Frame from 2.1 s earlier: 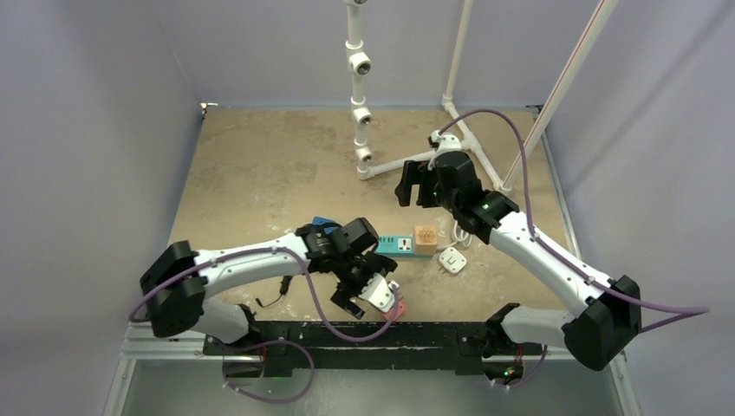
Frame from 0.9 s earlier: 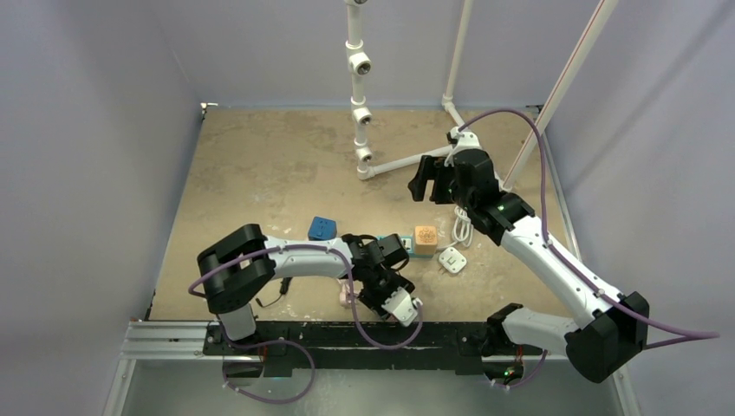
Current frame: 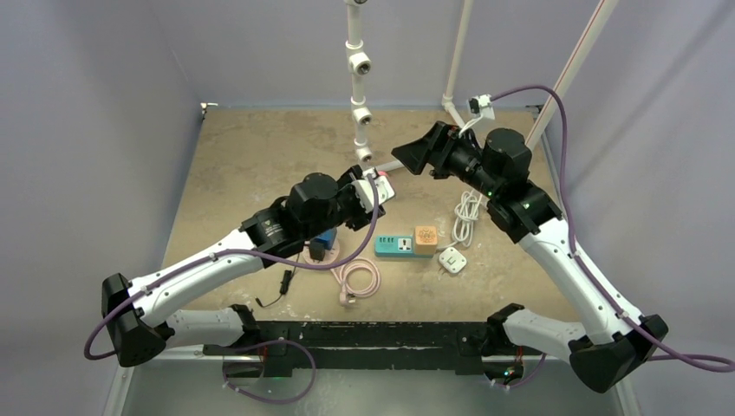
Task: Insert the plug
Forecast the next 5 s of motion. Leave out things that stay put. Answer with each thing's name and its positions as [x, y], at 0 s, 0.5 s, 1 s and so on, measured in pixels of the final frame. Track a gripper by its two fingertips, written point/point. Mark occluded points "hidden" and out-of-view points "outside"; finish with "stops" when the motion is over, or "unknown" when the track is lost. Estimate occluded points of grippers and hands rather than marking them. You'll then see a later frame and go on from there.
pink plug adapter: [379, 177] [380, 173] [381, 168] [373, 183] [367, 201] [363, 214] [362, 205] [362, 193] [372, 186] [390, 175] [401, 177]
robot's left gripper: [367, 182]/[380, 202] [371, 162]/[385, 182] [367, 161]/[389, 199] [337, 168]/[347, 211] [366, 186]/[359, 226] [365, 193]/[359, 225] [364, 192]/[360, 220] [363, 177]/[366, 207] [363, 176]/[367, 206] [334, 175]/[353, 213] [312, 200]/[337, 225]
robot's right gripper: [395, 148]/[418, 150] [381, 164]/[395, 164] [379, 170]/[381, 170] [368, 181]/[370, 180] [358, 205]/[359, 203] [356, 213]/[357, 211] [350, 217]/[354, 209] [352, 196]/[357, 189] [347, 192]/[349, 190] [381, 172]/[385, 171] [397, 177]/[401, 175]

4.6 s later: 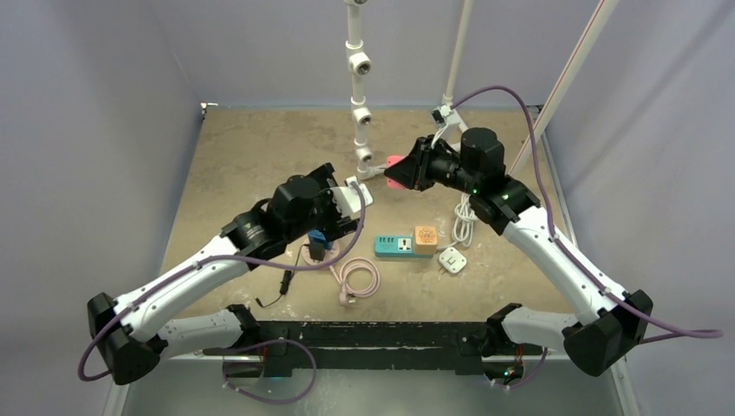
pink plug adapter: [396, 172] [402, 177] [405, 180] [405, 180] [405, 180] [411, 182] [417, 184] [414, 185] [411, 187] stops
blue cube adapter: [323, 234] [323, 234] [323, 234] [323, 236] [327, 237] hidden hidden hidden [326, 251] [329, 253] [332, 255]
coiled pink cable: [357, 279] [357, 279] [357, 279] [349, 283] [335, 288] [307, 277] [280, 262] stops
robot's left gripper: [329, 179]/[348, 214] [314, 200]/[339, 224] [303, 216]/[332, 232] [315, 227]/[335, 237] [324, 225]/[334, 240] [336, 226]/[331, 245] [334, 243]/[315, 255] [336, 251]/[303, 265] [342, 227]/[325, 262] [322, 232]/[331, 263] [328, 236]/[333, 269]
robot's right gripper: [386, 171]/[389, 169] [397, 177]/[401, 176] [397, 179]/[402, 178] [397, 179]/[402, 178] [397, 180]/[401, 178] [401, 181]/[406, 180] [409, 182]/[414, 181] [408, 184]/[413, 182] [404, 187]/[409, 185] stops

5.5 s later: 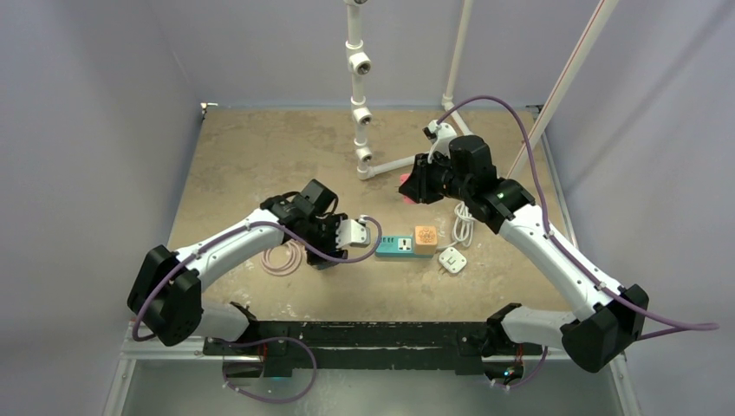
pink plug adapter: [408, 188] [407, 188] [405, 187] [382, 195] hidden hidden hidden hidden [312, 218] [317, 215] [322, 213]
coiled pink cable: [280, 256] [289, 251] [298, 245] stops
robot's left gripper: [330, 241]/[330, 261] [346, 254]/[335, 274] [347, 240]/[333, 276] [274, 188]/[293, 212] [270, 206]/[289, 222] [285, 223]/[292, 243] [306, 217]/[305, 246] [310, 207]/[308, 237] [311, 208]/[310, 221] [311, 213]/[311, 217] [313, 210]/[312, 213]
robot's right gripper: [401, 187]/[406, 186] [403, 187]/[407, 185] [398, 188]/[403, 186] [350, 213]/[353, 210] [327, 249]/[330, 244] [330, 257]/[332, 252] [322, 244]/[324, 240] [317, 241]/[319, 236] [309, 229]/[311, 224] [311, 226]/[313, 221] [327, 216]/[330, 206]

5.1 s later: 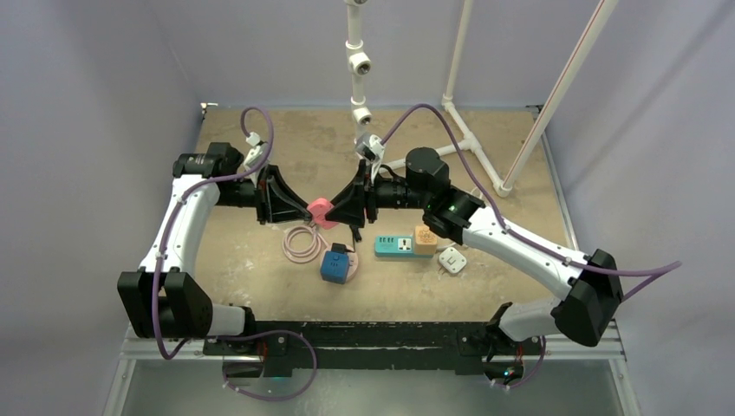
pink plug adapter: [323, 213] [323, 217] [323, 222] [322, 225] [320, 228] [320, 223] stops
robot's right gripper: [325, 216]/[328, 206] [319, 219]/[322, 210] [320, 220]/[321, 218] [317, 226]/[318, 223] [320, 237]/[322, 226] [317, 235]/[320, 223] [314, 231]/[317, 220] [313, 233]/[315, 224] [314, 230]/[315, 227] [315, 226]/[318, 217] [317, 230]/[318, 226]

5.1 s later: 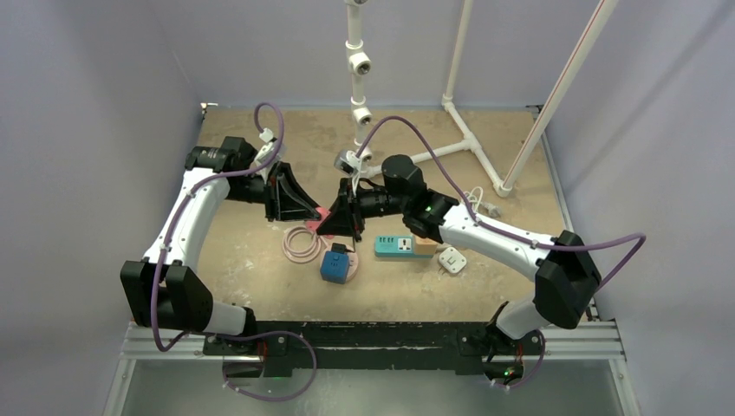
pink plug adapter: [319, 222] [329, 224] [331, 236] [327, 247] [326, 253] [326, 254] [326, 254] [326, 254] hidden hidden hidden
robot's left gripper: [322, 210]/[321, 213] [312, 191]/[309, 215] [274, 202]/[290, 211] [253, 197]/[279, 202] [259, 200]/[284, 208] [260, 207]/[285, 215] [260, 208]/[285, 216] [260, 209]/[285, 216] [262, 209]/[286, 217] [264, 193]/[285, 208] [262, 150]/[279, 183]
robot's right gripper: [317, 230]/[318, 226] [326, 234]/[327, 229] [336, 242]/[338, 237] [330, 256]/[331, 251] [331, 259]/[333, 254] stops

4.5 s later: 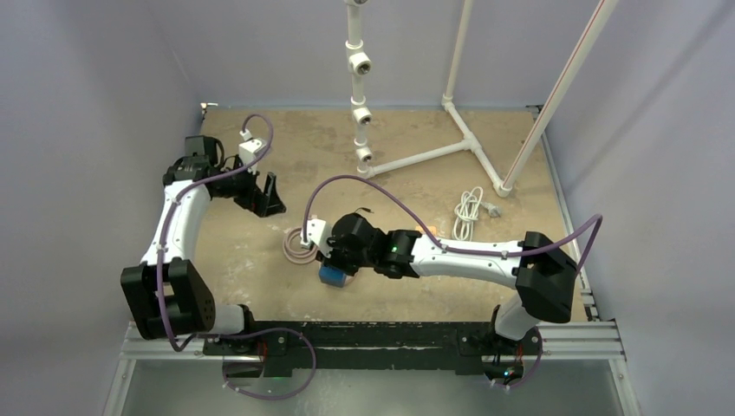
robot's left gripper: [264, 194]/[285, 208] [262, 149]/[279, 181] [291, 228]/[292, 270] [317, 252]/[308, 291] [326, 249]/[315, 286] [332, 247]/[322, 279] [333, 255]/[324, 278] stops

